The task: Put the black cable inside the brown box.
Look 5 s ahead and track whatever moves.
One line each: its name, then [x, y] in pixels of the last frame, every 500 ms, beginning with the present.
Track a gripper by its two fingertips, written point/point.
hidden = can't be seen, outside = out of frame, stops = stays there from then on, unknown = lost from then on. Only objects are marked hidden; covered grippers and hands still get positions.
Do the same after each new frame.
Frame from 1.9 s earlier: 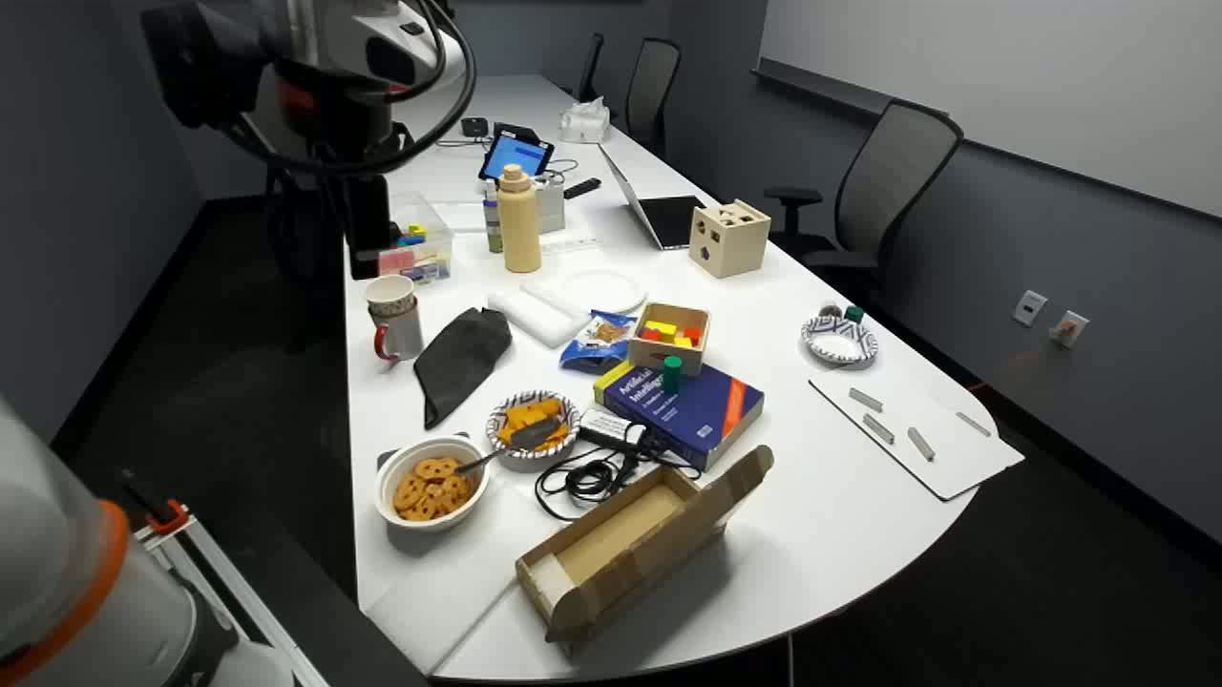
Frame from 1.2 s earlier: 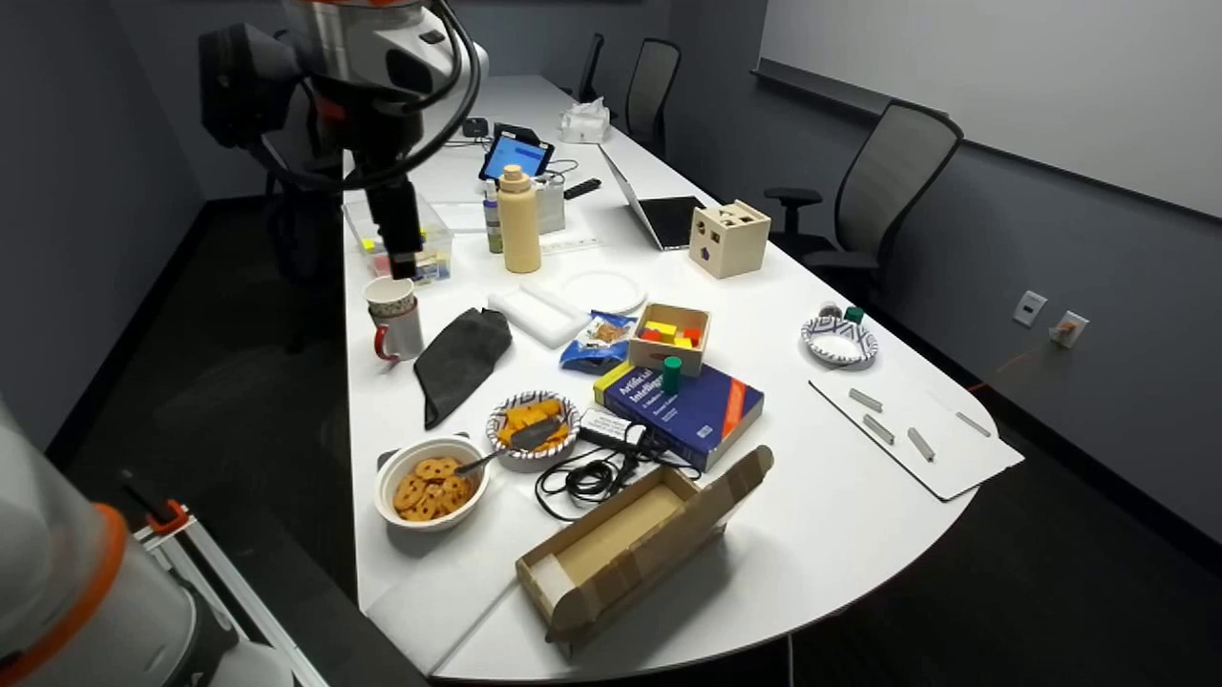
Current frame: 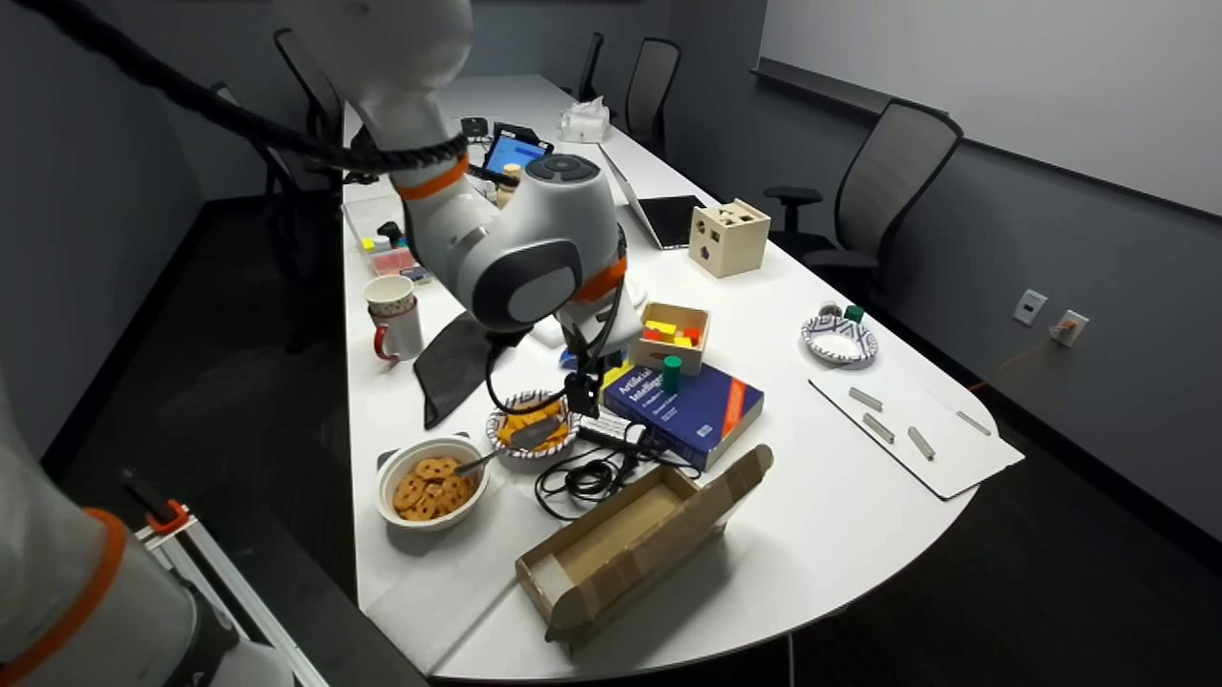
gripper: [591, 414]/[611, 368] [602, 430]/[624, 392] [588, 427]/[613, 392] [574, 442]/[600, 408] [577, 447]/[603, 413] [586, 445]/[612, 411] [584, 459]/[609, 425] [591, 453]/[610, 427] [596, 446]/[609, 427] [588, 453]/[600, 435] [584, 437]/[594, 422]

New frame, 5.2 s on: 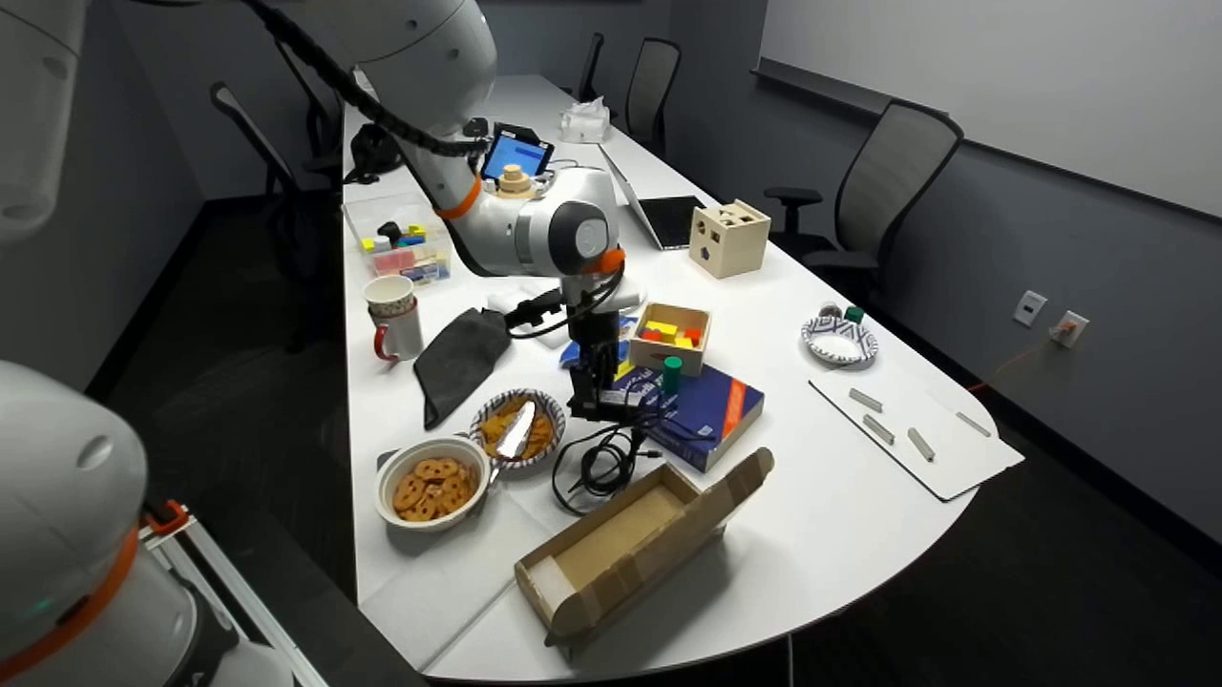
black cable with power adapter: [615, 441] [615, 414] [615, 392] [614, 407] [609, 466] [612, 509] [613, 527] [611, 542] [609, 557] [608, 559] [601, 536]
brown cardboard box: [636, 548] [636, 548] [636, 548] [636, 548] [637, 551] [641, 561] [640, 566] [636, 569] [634, 576] [629, 566] [621, 543]
gripper: [595, 420]/[605, 406] [584, 391]/[592, 385] [575, 350]/[581, 358] [578, 354]/[581, 370] [573, 420]/[576, 434] [580, 465]/[581, 466] [591, 492]/[587, 484] [600, 525]/[589, 512] [607, 552]/[591, 536] [617, 566]/[600, 545] [623, 560]/[608, 538]

